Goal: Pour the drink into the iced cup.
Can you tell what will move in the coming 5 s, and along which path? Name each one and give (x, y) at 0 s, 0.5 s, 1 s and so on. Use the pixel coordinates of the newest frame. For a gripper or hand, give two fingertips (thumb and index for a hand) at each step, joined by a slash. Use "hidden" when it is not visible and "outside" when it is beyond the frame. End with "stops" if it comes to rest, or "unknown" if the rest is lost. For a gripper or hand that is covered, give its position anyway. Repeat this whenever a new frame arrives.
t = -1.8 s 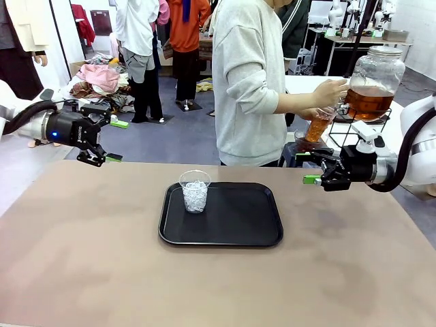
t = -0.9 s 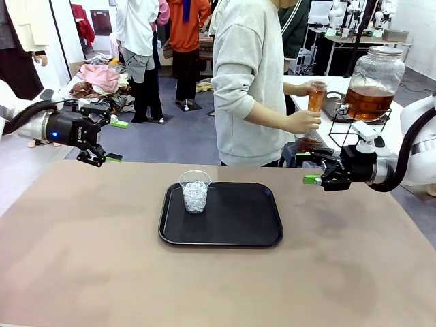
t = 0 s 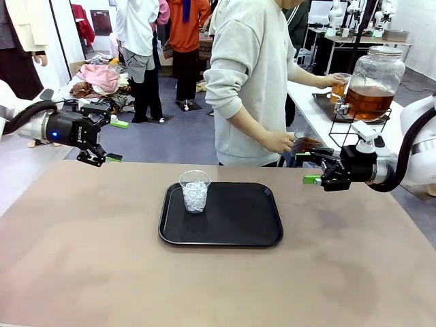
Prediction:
hand on the left: (294, 137)/(294, 142) (287, 141)/(287, 147) (280, 146)/(279, 150) (268, 150)/(266, 154) (250, 155)/(246, 160) (217, 161)/(212, 165) (190, 159)/(187, 163) (175, 159)/(171, 163) (173, 160)/(169, 164) (171, 161)/(166, 165) (168, 161)/(163, 166)
hand on the right: (343, 82)/(347, 78) (341, 86)/(343, 82) (326, 98)/(328, 93) (297, 128)/(303, 125) (291, 136)/(298, 136) (279, 147)/(287, 150) (264, 151)/(268, 155) (225, 139)/(215, 144) (219, 146)/(208, 154) (213, 153)/(201, 164) (206, 159)/(194, 173)

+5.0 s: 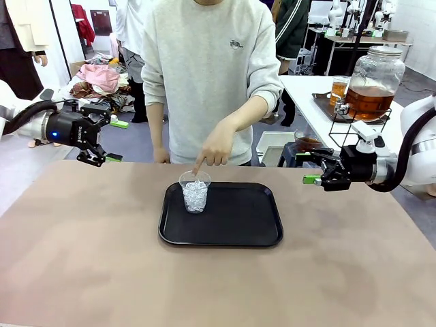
hand on the right: (206, 159)/(194, 173) (206, 159)/(194, 173) (205, 158)/(194, 172) (205, 158)/(193, 172) (207, 158)/(195, 172) (208, 158)/(196, 172) (208, 158)/(196, 172) (207, 160)/(196, 173) (208, 161)/(196, 175) (223, 155)/(218, 165) (244, 149)/(247, 153)
robot's left gripper: (127, 128)/(122, 158) (126, 136)/(120, 159) (122, 153)/(122, 164) (121, 154)/(122, 165) (127, 163)/(133, 161) (142, 165)/(145, 153) (143, 169)/(147, 155) (143, 170)/(147, 154) (152, 183)/(154, 163) (159, 191)/(163, 172) (160, 192)/(164, 174)

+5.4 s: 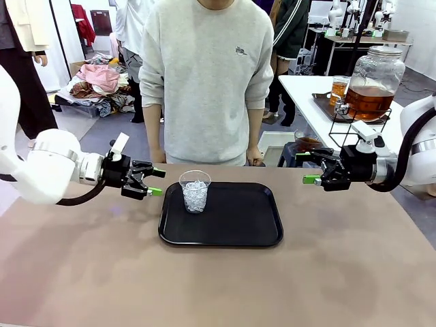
clear plastic cup with ice: (195, 192) (195, 192) (195, 192) (195, 192) (195, 192) (195, 192) (195, 192) (195, 192) (195, 192) (197, 192) (200, 183)
robot's left gripper: (161, 193)/(165, 175) (169, 200)/(173, 182) (174, 200)/(178, 182) (178, 201)/(182, 184) (183, 200)/(186, 183) (187, 200)/(191, 183) (192, 201)/(196, 185) (197, 203)/(200, 186) (198, 204)/(202, 187) (203, 202)/(205, 191) (207, 193)/(209, 184)

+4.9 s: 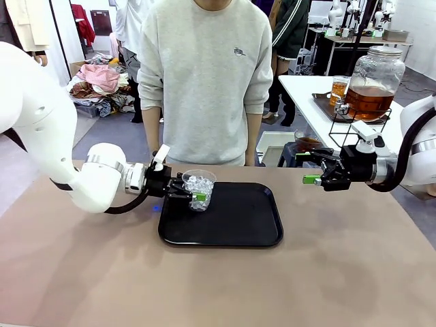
clear plastic cup with ice: (199, 190) (206, 154) (206, 141) stops
hand on the left: (164, 162)/(159, 166) (162, 161)/(157, 166) (170, 161)/(164, 165) (202, 117)/(198, 125) (221, 115)/(205, 115) (223, 129)/(206, 135) stops
hand on the right: (247, 165)/(251, 169) (246, 165)/(250, 169) (247, 165)/(251, 169) (253, 163)/(257, 168) (256, 162)/(260, 166) (253, 159)/(257, 163) (252, 159)/(256, 163) (256, 159)/(259, 163) (266, 163)/(270, 167) (273, 165)/(277, 169) (275, 166)/(279, 170)
robot's left gripper: (206, 198)/(207, 189) (214, 163)/(214, 155) (215, 147)/(214, 140) (215, 149)/(214, 142) (215, 149)/(214, 142) (215, 149)/(214, 142) (215, 149)/(214, 141) (215, 149)/(214, 141) (215, 149)/(214, 141) (215, 149)/(214, 141) (212, 151)/(212, 140)

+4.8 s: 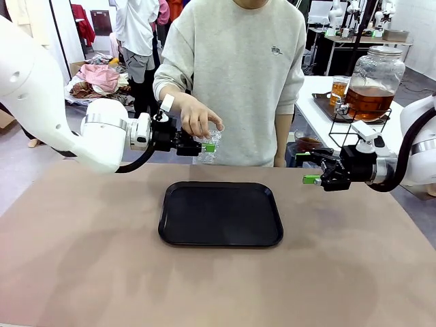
clear plastic cup with ice: (206, 142) (204, 142) (203, 141) (203, 141) (202, 141) (203, 139) (230, 133) (273, 124) (309, 119) (328, 125) (329, 126)
hand on the left: (222, 129)/(206, 137) (220, 128)/(205, 135) (218, 126)/(204, 133) (218, 126)/(202, 133) (217, 127)/(201, 134) (217, 124)/(203, 133) (245, 121)/(236, 129) (289, 112)/(285, 118) (325, 100)/(325, 104) (345, 93)/(348, 97) (347, 94)/(349, 99)
hand on the right: (275, 166)/(279, 170) (274, 166)/(279, 170) (274, 166)/(278, 170) (273, 166)/(278, 170) (273, 165)/(278, 169) (268, 164)/(274, 169) (263, 146)/(267, 151) (277, 124)/(283, 125) (302, 117)/(313, 113) (323, 125)/(334, 119) (324, 126)/(335, 120)
robot's left gripper: (214, 149)/(214, 141) (203, 152)/(203, 139) (177, 159)/(179, 144) (147, 170)/(152, 152) (139, 176)/(144, 158) stops

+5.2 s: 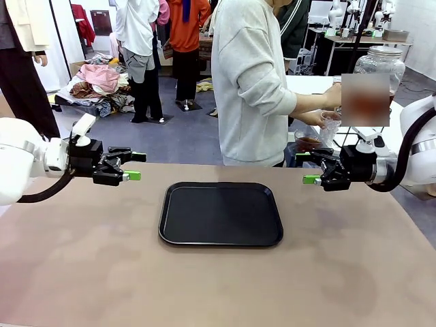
clear plastic cup with ice: (330, 125) (330, 125) (329, 125) (329, 125) (329, 125) (328, 125) (328, 125) (328, 125) (327, 125) (321, 123) (318, 108)
hand on the left: (348, 93)/(350, 98) (350, 91)/(352, 97) (350, 91)/(352, 97) (350, 91)/(352, 97) (350, 91)/(352, 97) (349, 91)/(351, 97) (348, 89)/(350, 96) (346, 89)/(349, 96) (345, 91)/(347, 97) (340, 95)/(343, 100) (314, 118)/(315, 125)
hand on the right: (324, 126)/(335, 120) (324, 125)/(335, 119) (323, 125)/(335, 119) (323, 125)/(334, 119) (322, 124)/(334, 119) (321, 124)/(333, 119) (321, 123)/(333, 119) (321, 123)/(333, 119) (320, 123)/(332, 119) (314, 120)/(326, 116) (314, 105)/(325, 100)

